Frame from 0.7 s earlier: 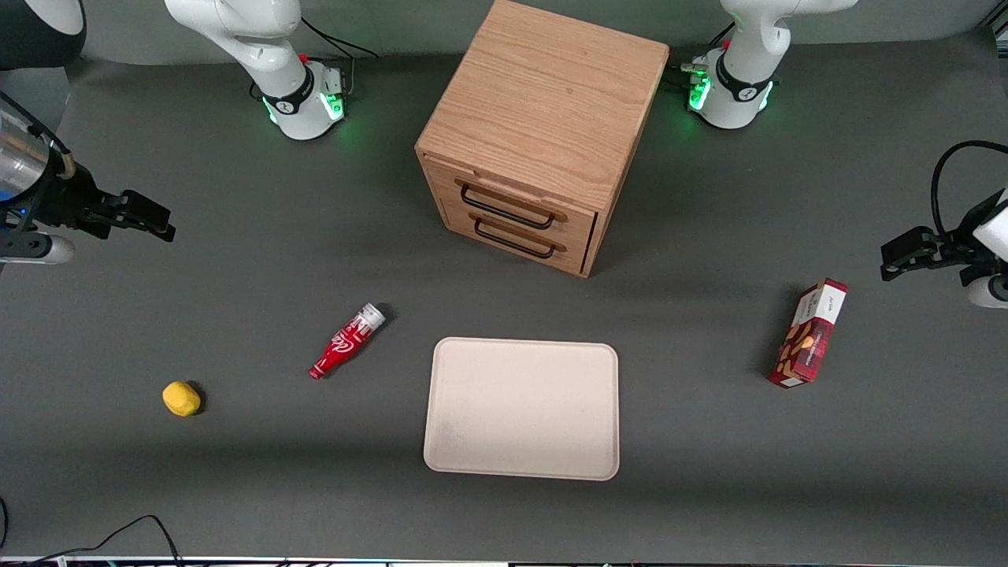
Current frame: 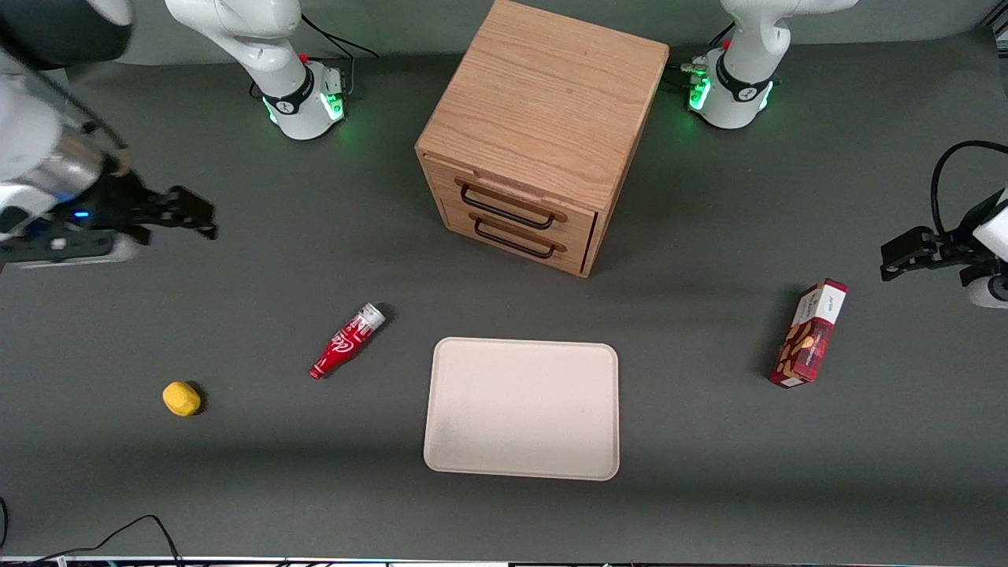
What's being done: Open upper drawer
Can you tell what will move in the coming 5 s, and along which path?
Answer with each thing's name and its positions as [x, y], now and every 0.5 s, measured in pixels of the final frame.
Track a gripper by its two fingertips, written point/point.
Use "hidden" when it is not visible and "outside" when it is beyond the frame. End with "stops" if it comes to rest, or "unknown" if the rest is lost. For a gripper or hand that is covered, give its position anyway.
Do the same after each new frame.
wooden upper drawer with black handle: [535, 143] [535, 143] [535, 143] [535, 144] [534, 147] [533, 150] [523, 171] [508, 203] [500, 222] [494, 236] [487, 251]
left gripper: [216, 233]/[211, 209] [321, 213]/[315, 195] [427, 193]/[418, 180] [519, 179]/[507, 169] [524, 196]/[507, 187] [529, 213]/[507, 205] [519, 241]/[497, 231] [497, 272]/[473, 262] [478, 290]/[455, 277] [461, 300]/[438, 285] [444, 311]/[422, 294]

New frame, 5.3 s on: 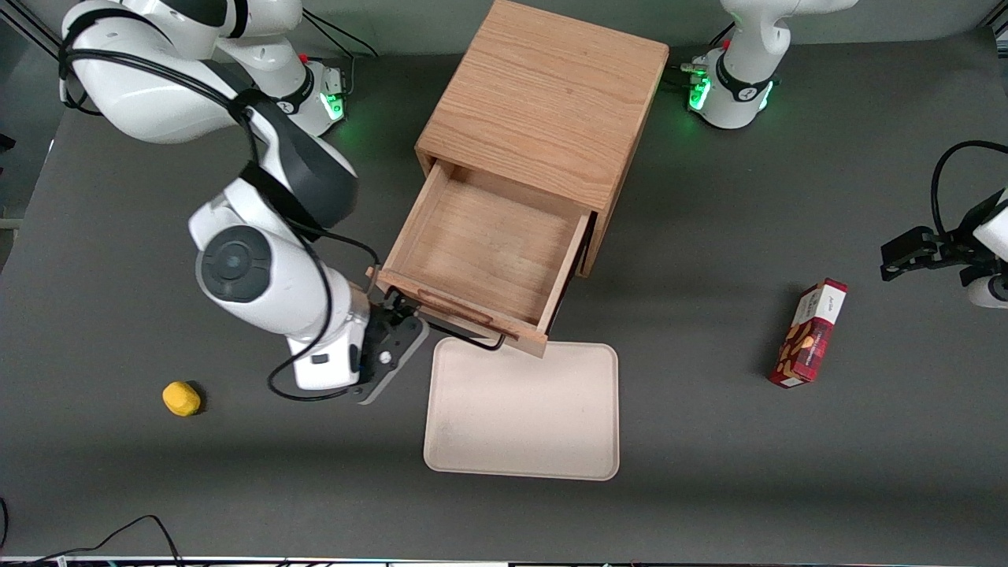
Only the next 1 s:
left gripper: [414, 313]/[392, 298] [305, 313]/[298, 290] [161, 283]/[161, 274]

